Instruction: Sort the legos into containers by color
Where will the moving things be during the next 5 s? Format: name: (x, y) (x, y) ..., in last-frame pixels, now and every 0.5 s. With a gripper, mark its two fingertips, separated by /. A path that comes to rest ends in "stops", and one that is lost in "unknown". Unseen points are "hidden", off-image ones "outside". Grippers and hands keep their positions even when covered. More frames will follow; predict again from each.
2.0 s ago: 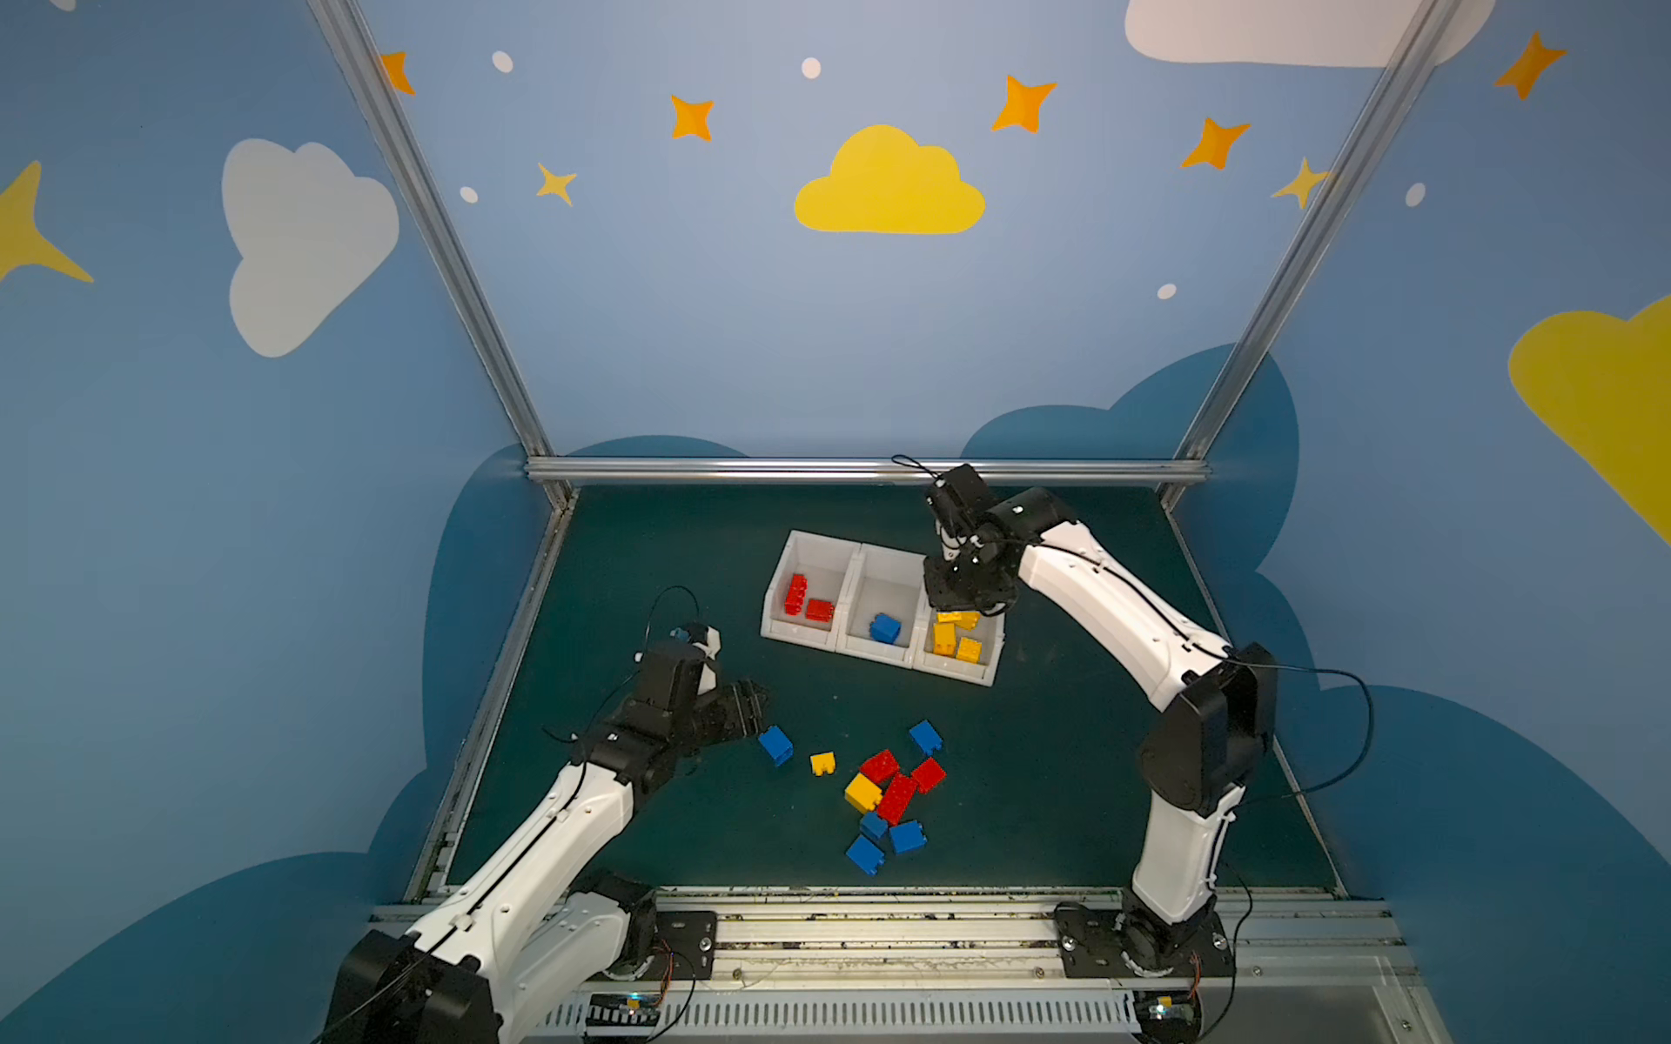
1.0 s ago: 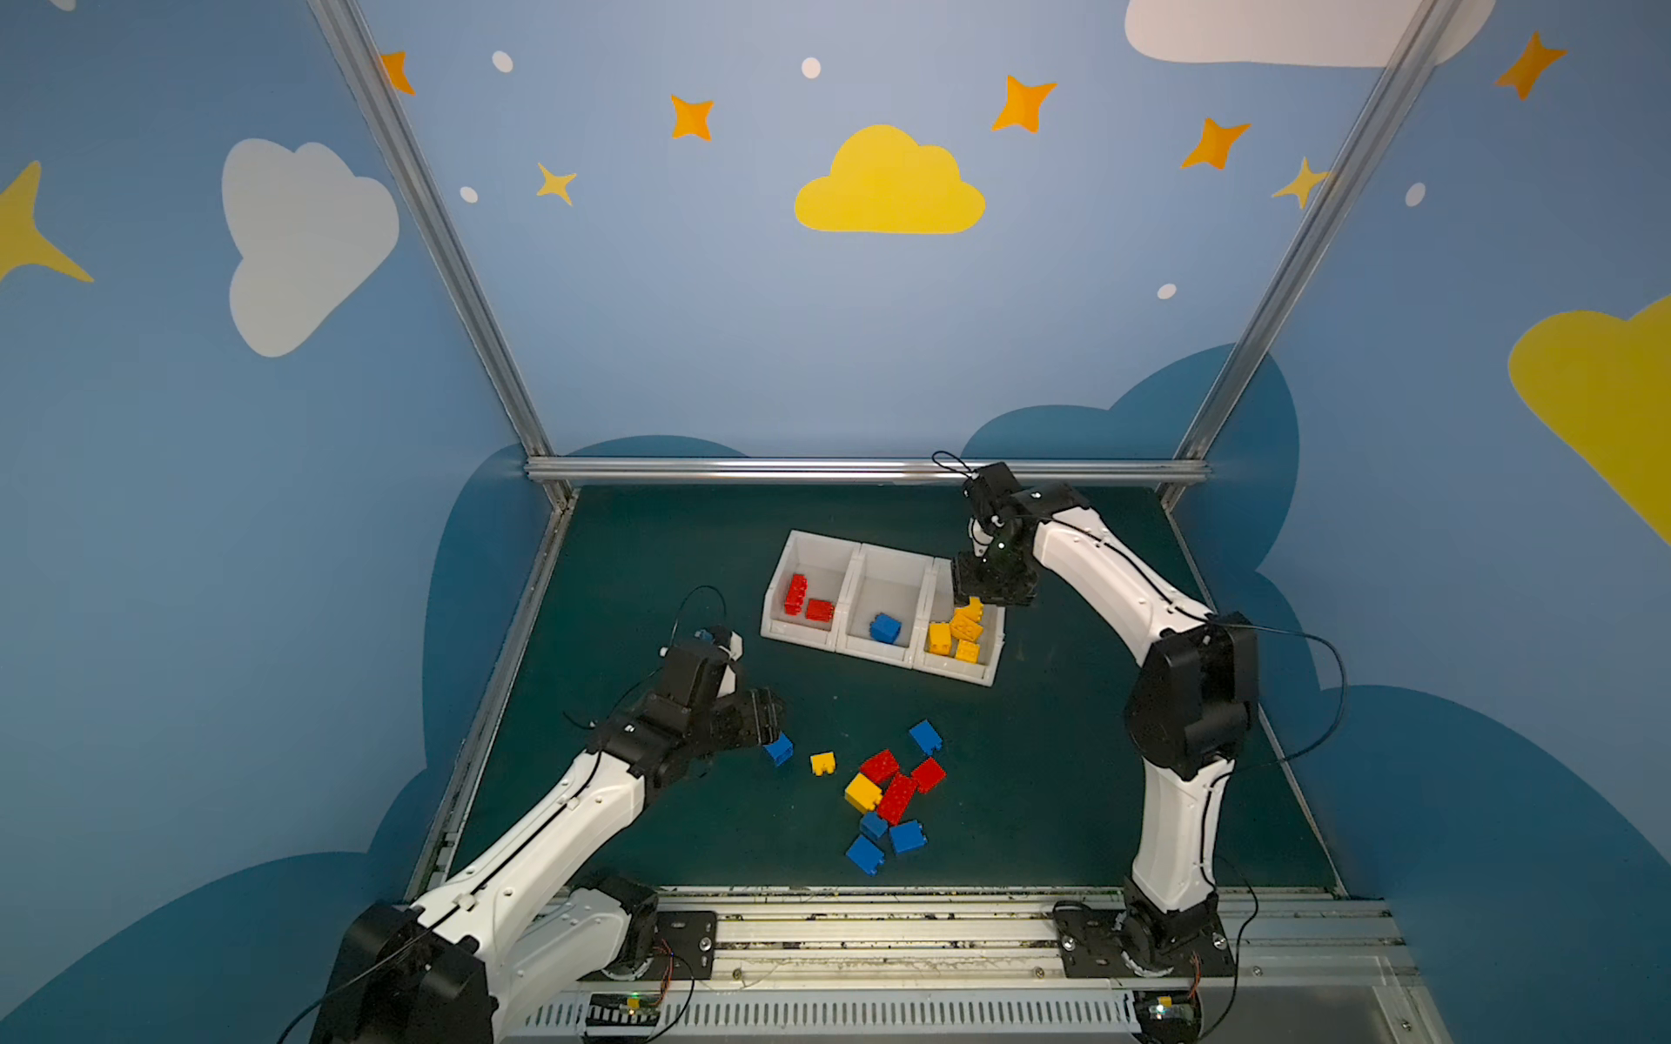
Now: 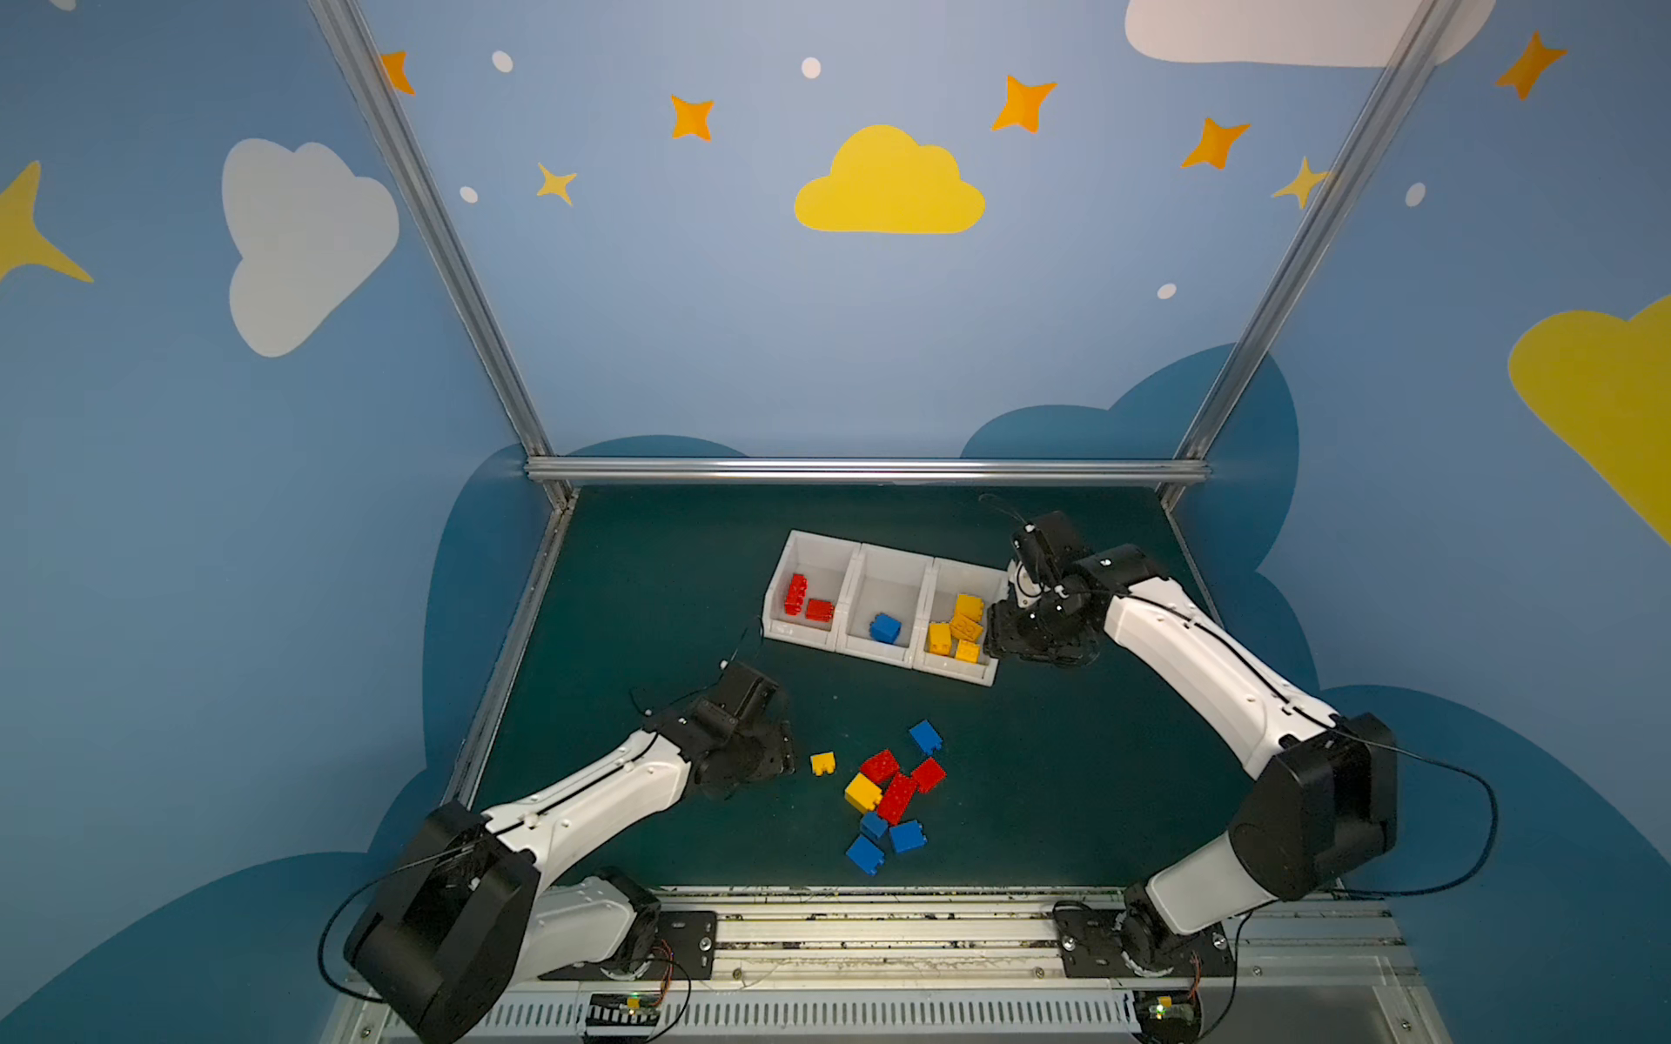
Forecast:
blue lego brick: hidden (781, 749) hidden hidden hidden hidden (901, 603) stops
robot's left gripper: (747, 763)/(793, 756) (773, 738)/(814, 733) (785, 741)/(807, 740) (814, 690)/(833, 691) (867, 596)/(886, 598) (867, 586)/(896, 589) (841, 616)/(872, 620) (797, 659)/(832, 661) (765, 685)/(801, 684) stops
robot's right gripper: (986, 648)/(1027, 652) (988, 653)/(1029, 657) (991, 658)/(1030, 662) (998, 661)/(1036, 666) (1007, 665)/(1045, 670) (1010, 673)/(1050, 679) (1008, 691)/(1049, 696) (952, 733)/(990, 729) (918, 741)/(953, 734) (913, 743)/(942, 736) (917, 743)/(936, 738)

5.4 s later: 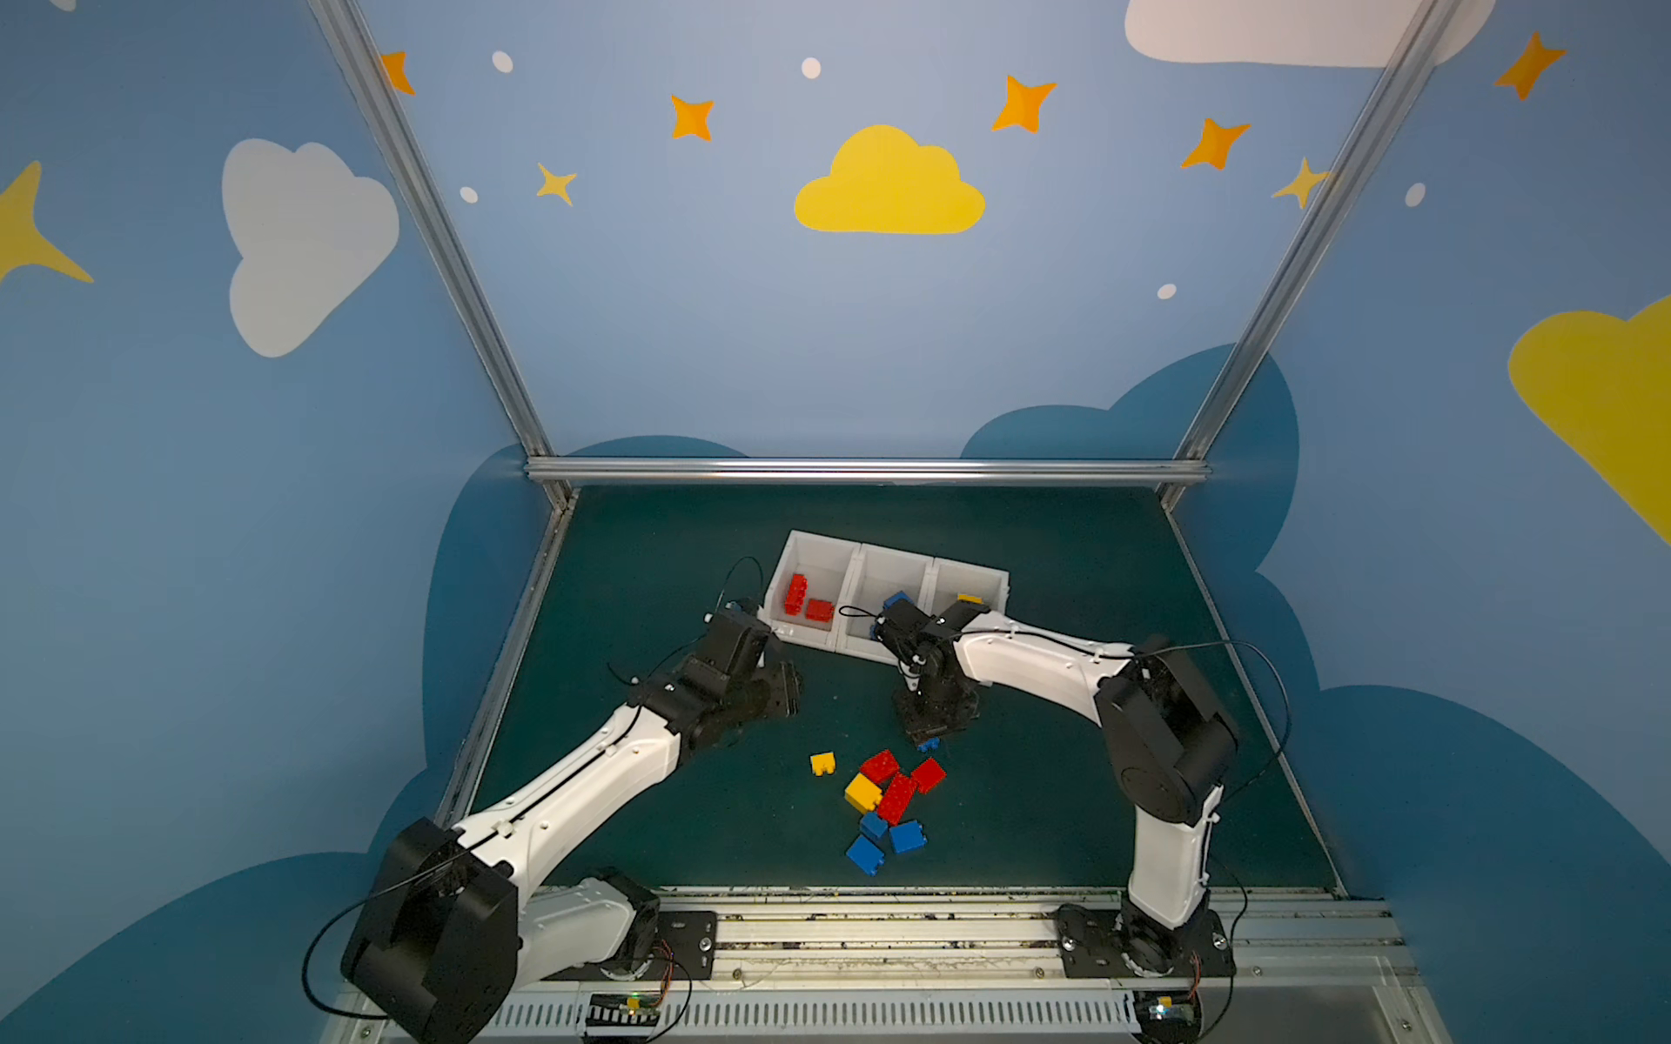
blue lego brick: (927, 736) (903, 684) (879, 632) (869, 611) (869, 611) (869, 611) (869, 611) (869, 611) (869, 611) (869, 611) hidden
robot's left gripper: (763, 687)/(800, 685) (759, 691)/(796, 689) (757, 697)/(793, 693) (759, 711)/(796, 709) (787, 750)/(827, 752) (813, 757)/(851, 762) (812, 760)/(841, 765) (800, 764)/(823, 768) (789, 752)/(812, 756) (776, 668)/(800, 669) (806, 608)/(828, 609)
robot's right gripper: (916, 738)/(934, 734) (885, 621)/(902, 616) (872, 587)/(906, 584) (891, 601)/(928, 598) (930, 651)/(969, 647) (942, 660)/(983, 658) (942, 666)/(983, 664) (947, 661)/(987, 660) (951, 662)/(991, 662) (959, 660)/(999, 660) (979, 659)/(1020, 661)

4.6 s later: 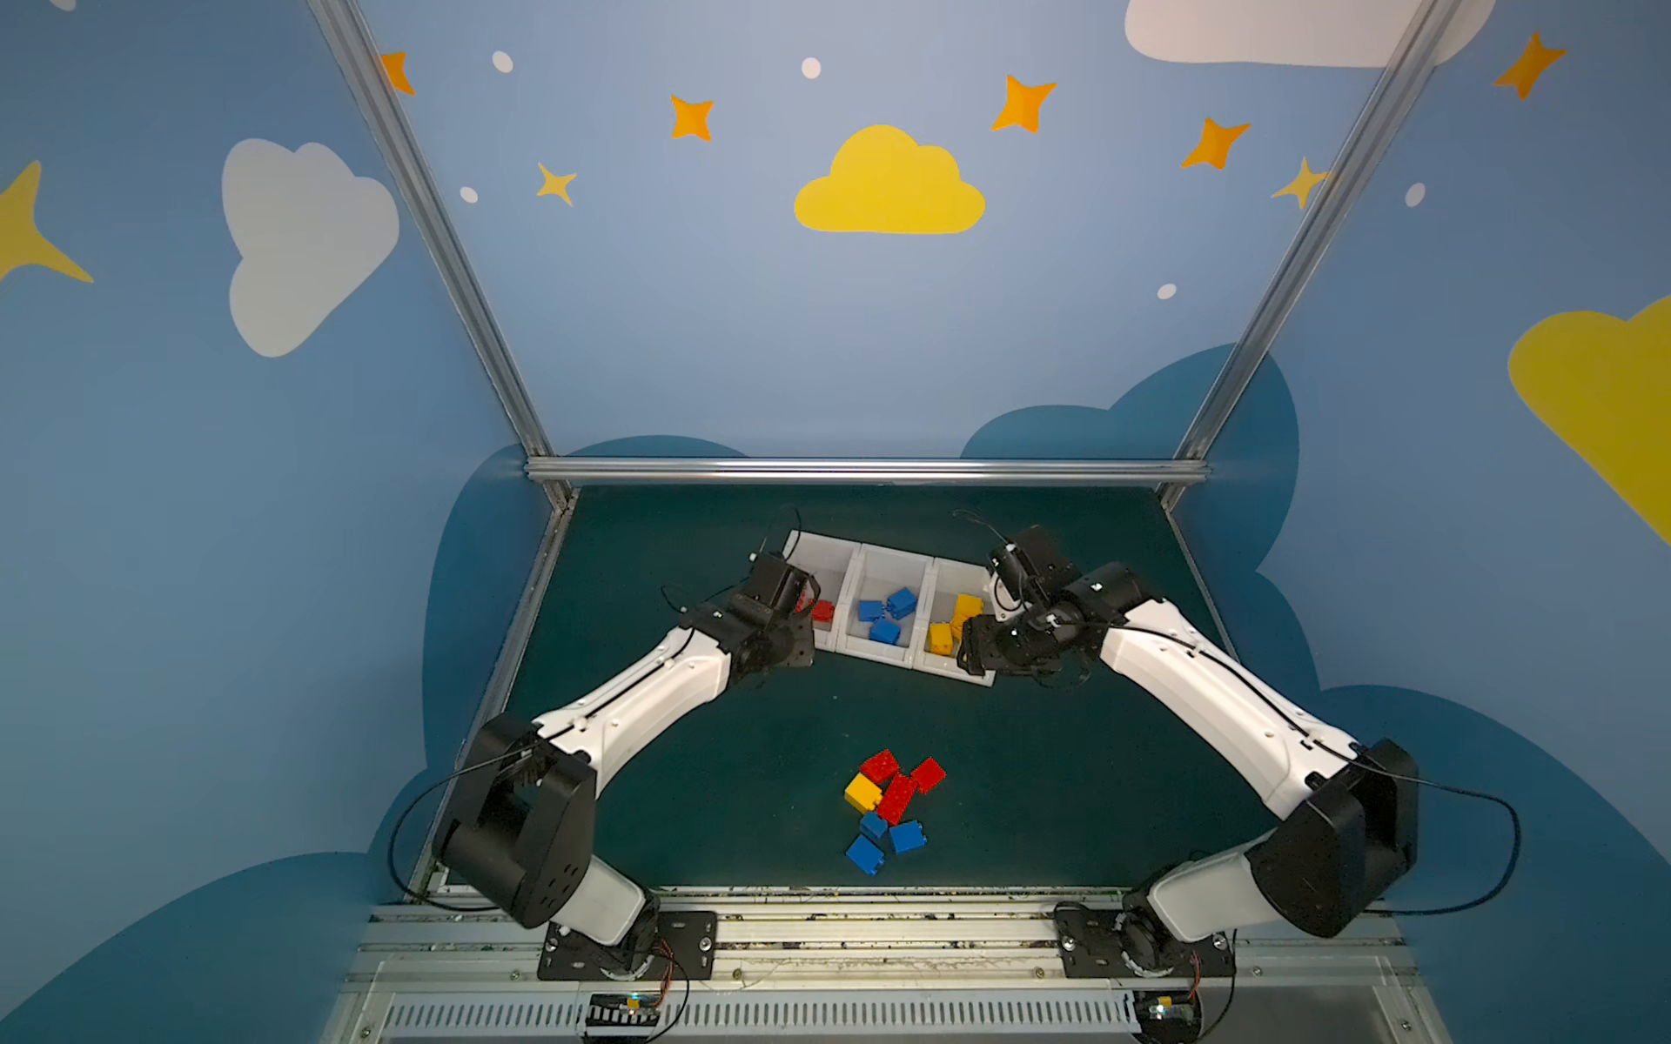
small yellow lego brick: hidden hidden (935, 702) (935, 702) (935, 702) (940, 717) (948, 741) (956, 765) (959, 776) (963, 784) (966, 768)
robot's left gripper: (779, 642)/(802, 642) (817, 608)/(841, 610) (917, 596)/(939, 601) (866, 643)/(891, 649) (774, 691)/(806, 693) (753, 707)/(787, 707) stops
robot's right gripper: (961, 659)/(1001, 660) (990, 658)/(1031, 661) (1035, 669)/(1078, 675) (1014, 686)/(1053, 691) (941, 683)/(980, 690) (922, 685)/(955, 694) (925, 696)/(947, 700) (927, 697)/(947, 701) (932, 710)/(966, 713) (941, 766)/(973, 761) (960, 787)/(968, 785)

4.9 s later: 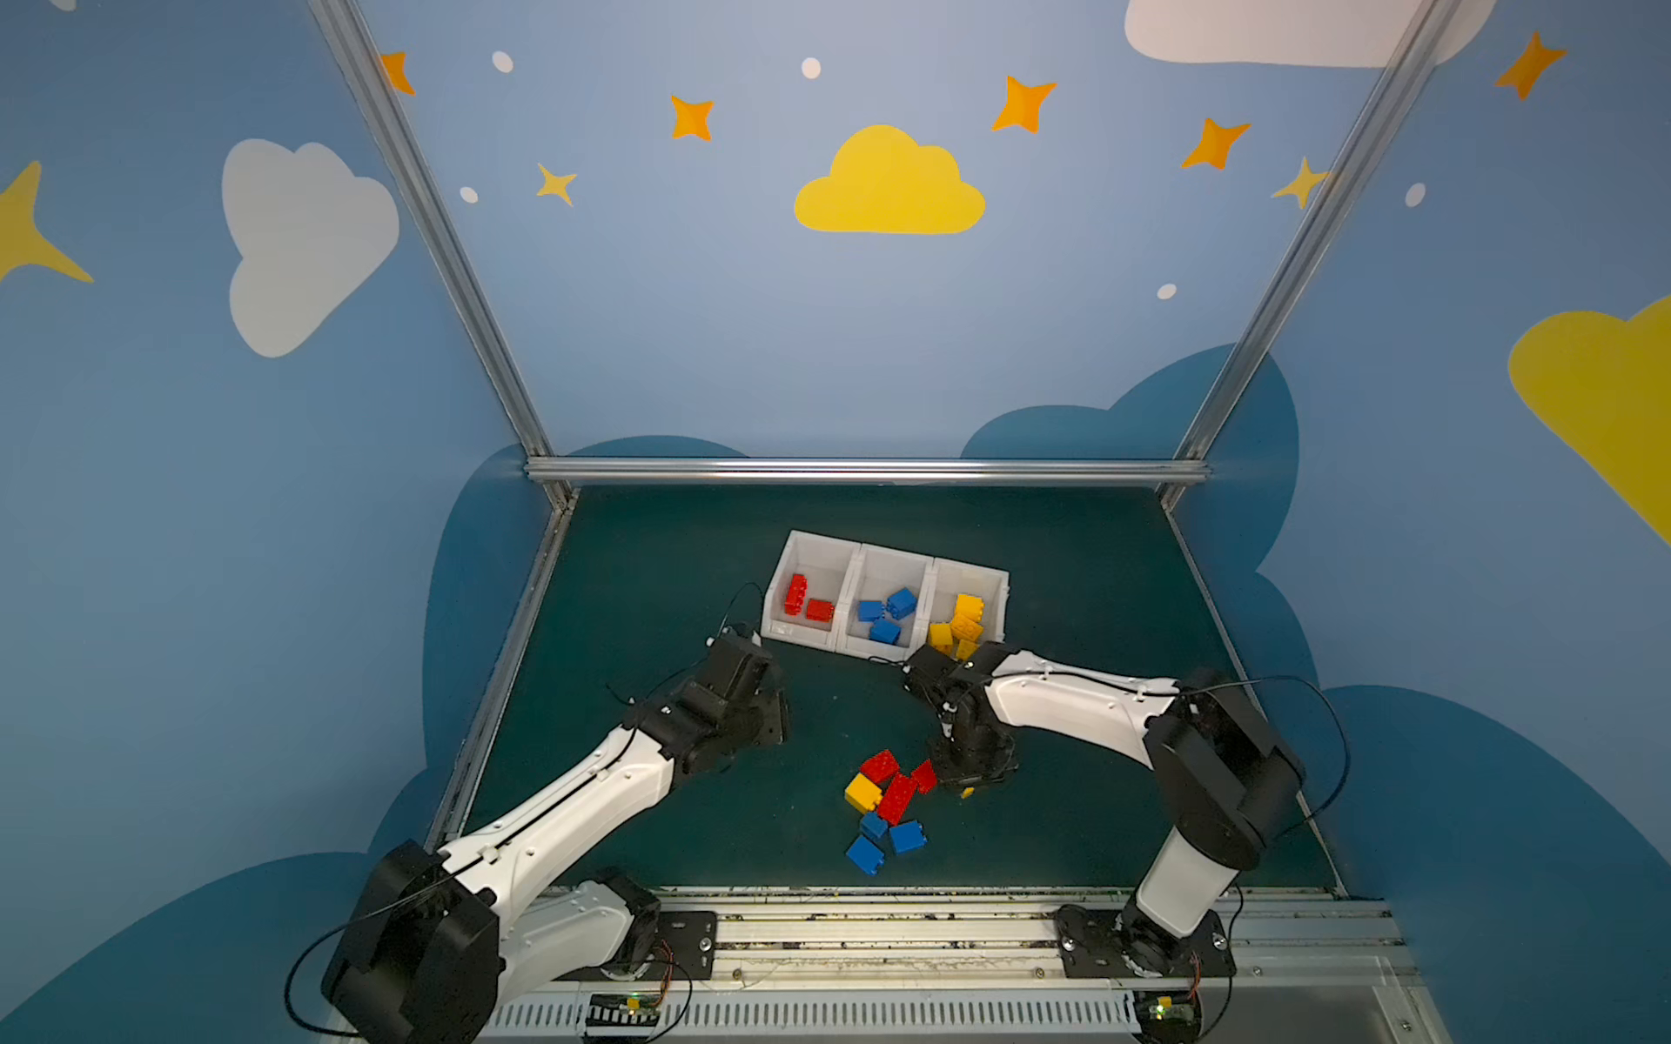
small yellow lego brick: (966, 786) (966, 696) (966, 624) stops
robot's left gripper: (754, 713)/(787, 712) (754, 713)/(787, 712) (758, 725)/(791, 724) (782, 742)/(816, 745) (832, 761)/(869, 777) (844, 775)/(880, 796) (844, 777)/(874, 796) (836, 775)/(860, 790) (838, 738)/(862, 751) (914, 611)/(937, 623) (955, 574)/(978, 586)
robot's right gripper: (957, 788)/(975, 784) (953, 741)/(959, 740) (957, 613)/(969, 613) (959, 612)/(993, 612) (986, 649)/(1023, 652) (985, 660)/(1023, 664) (985, 662)/(1023, 666) (985, 662)/(1023, 667) (994, 651)/(1032, 658) (1026, 654)/(1064, 663) (1050, 679)/(1090, 687)

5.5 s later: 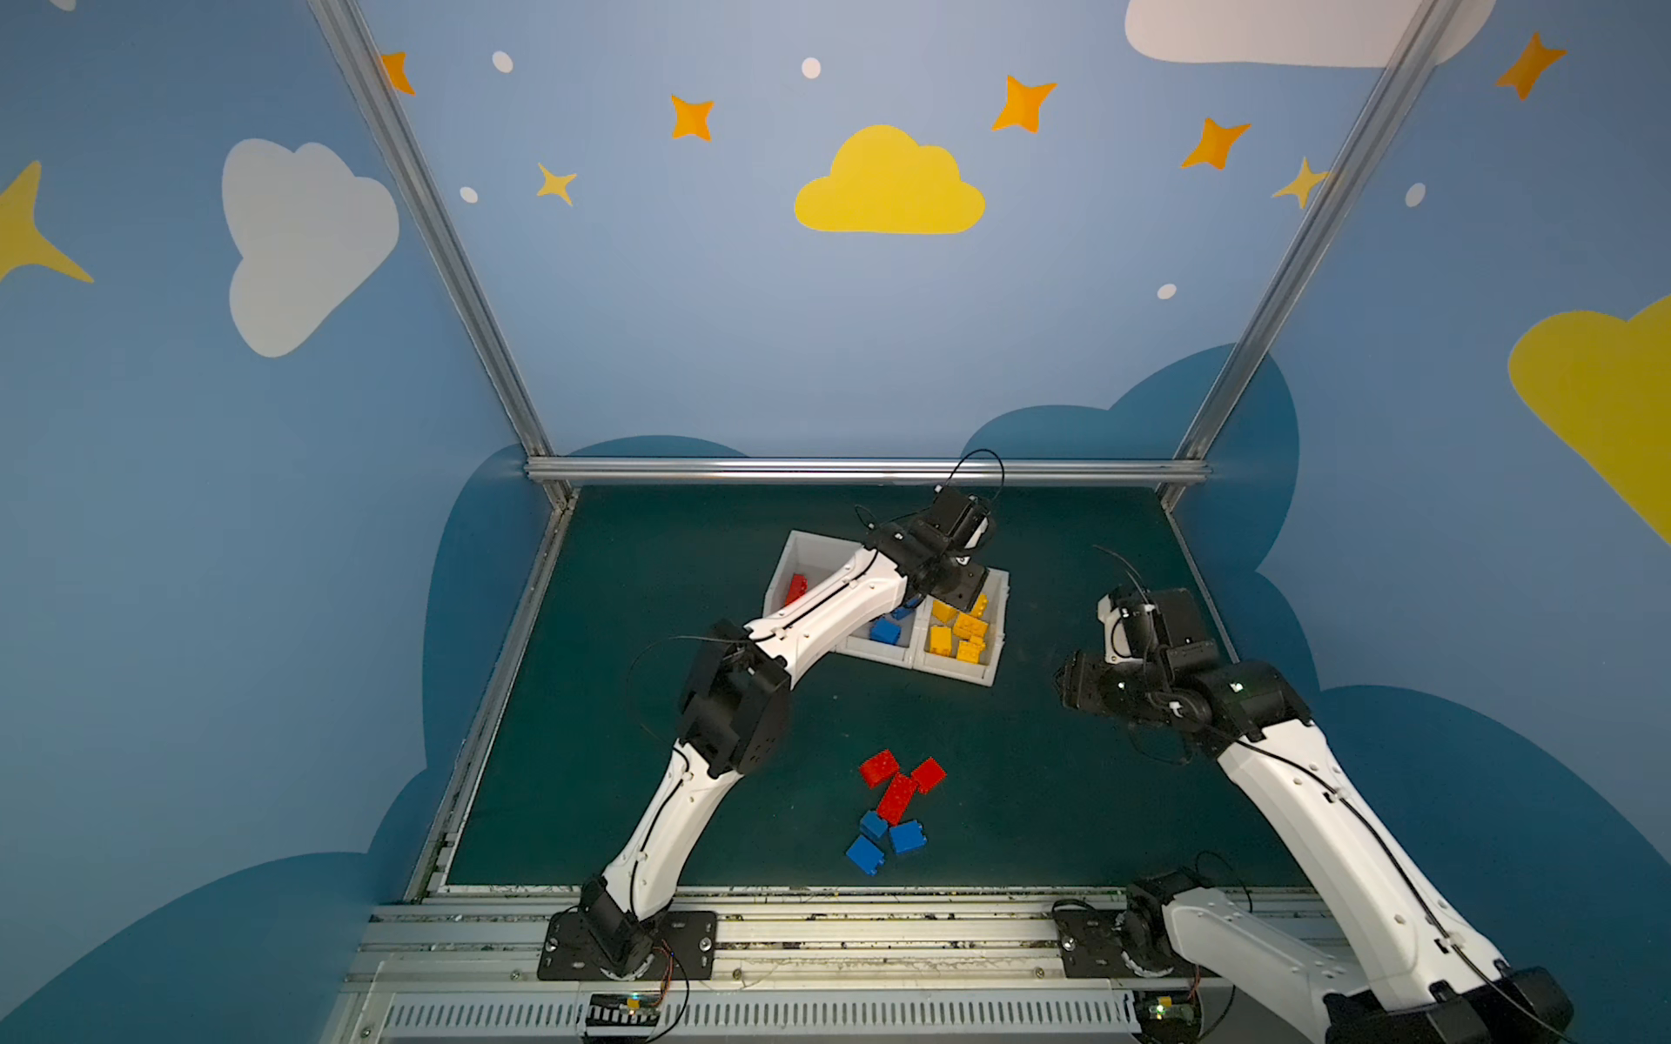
robot's left gripper: (942, 570)/(973, 588) (836, 603)/(873, 616) (736, 688)/(779, 691) (703, 719)/(748, 717) stops
robot's right gripper: (1057, 677)/(1099, 685) (1015, 696)/(1053, 701) (943, 721)/(980, 715) (922, 752)/(956, 733) (902, 769)/(928, 737) (892, 773)/(915, 735) (883, 775)/(905, 737) (877, 751)/(903, 718) (887, 780)/(909, 743) (866, 755)/(889, 721) (875, 754)/(893, 732)

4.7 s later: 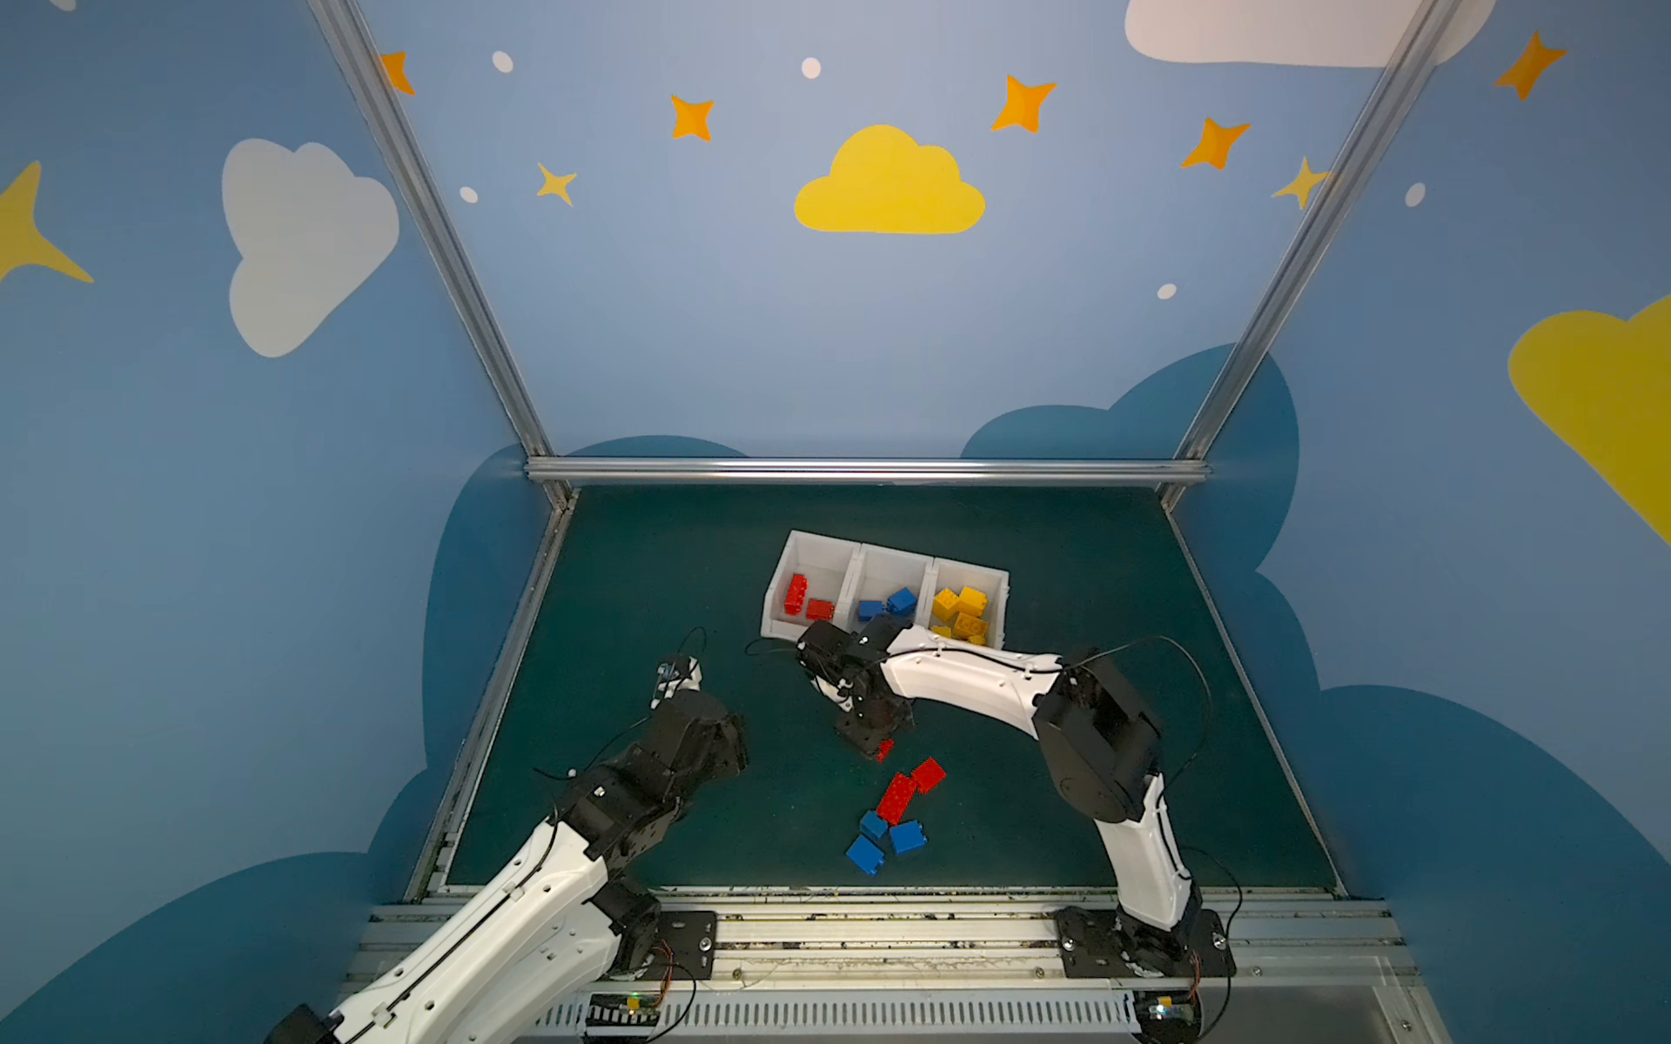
red lego brick: (880, 746) (880, 746) hidden hidden hidden hidden (820, 579) stops
robot's left gripper: (696, 729)/(740, 724) (695, 731)/(739, 725) (692, 729)/(736, 722) (695, 733)/(739, 726) (706, 740)/(749, 735) (720, 736)/(763, 734) (811, 726)/(850, 739) (875, 761)/(910, 785) (887, 778)/(917, 802) (884, 782)/(903, 798) (870, 772)/(886, 782)
robot's right gripper: (866, 746)/(888, 717) (880, 753)/(890, 740) (850, 696)/(863, 683) (819, 597)/(833, 588) (808, 574)/(835, 559) (817, 571)/(850, 556) (927, 603)/(967, 592) (991, 651)/(1034, 647) (995, 657)/(1039, 656) stops

